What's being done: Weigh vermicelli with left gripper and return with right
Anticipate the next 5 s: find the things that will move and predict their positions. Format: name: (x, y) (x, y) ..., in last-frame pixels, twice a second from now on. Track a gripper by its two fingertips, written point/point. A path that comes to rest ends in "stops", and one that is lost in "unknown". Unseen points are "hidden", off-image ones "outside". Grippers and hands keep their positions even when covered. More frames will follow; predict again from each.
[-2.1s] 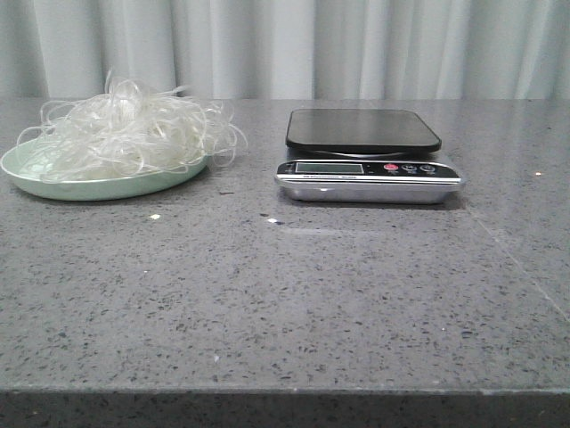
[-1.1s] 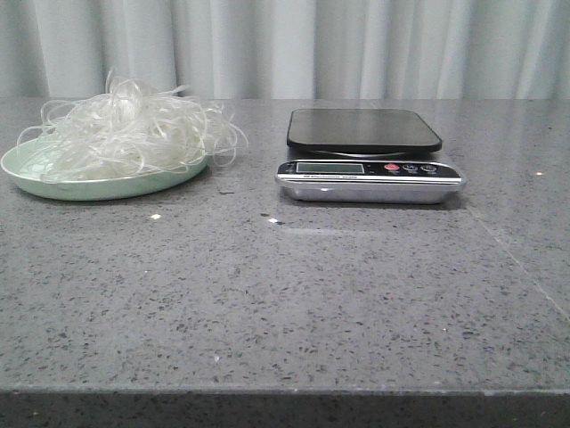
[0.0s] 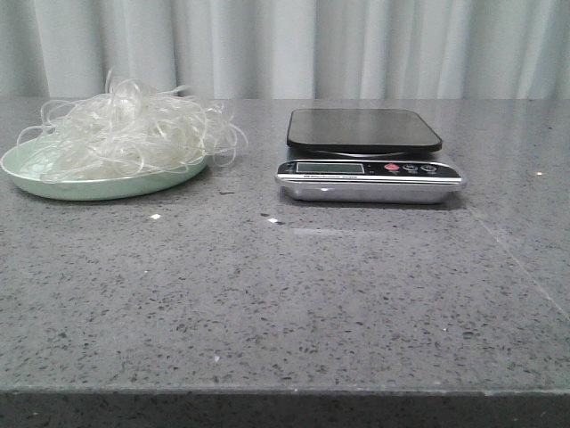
white vermicelli bundle: (132, 133) (132, 133) (132, 133) (132, 134) (134, 134) (161, 122) (255, 112) (350, 102) (364, 99) stops
left gripper: outside outside outside outside (97, 109)/(173, 118) (132, 88)/(177, 96) (224, 79)/(273, 87) (316, 69)/(369, 77) outside outside outside

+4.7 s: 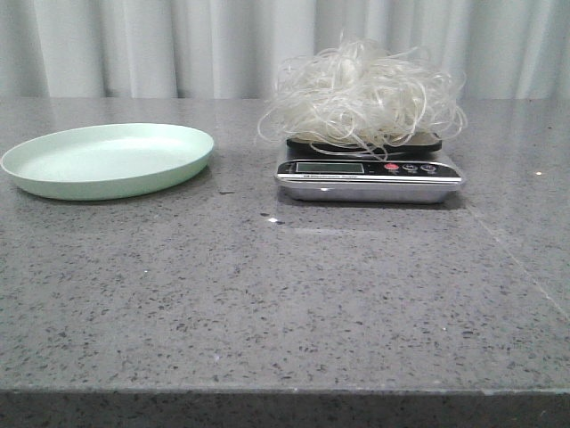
white vermicelli bundle: (363, 98) (363, 98) (363, 98) (363, 98) (363, 98) (363, 98) (363, 98) (363, 98) (361, 100) (300, 64) (167, 57)

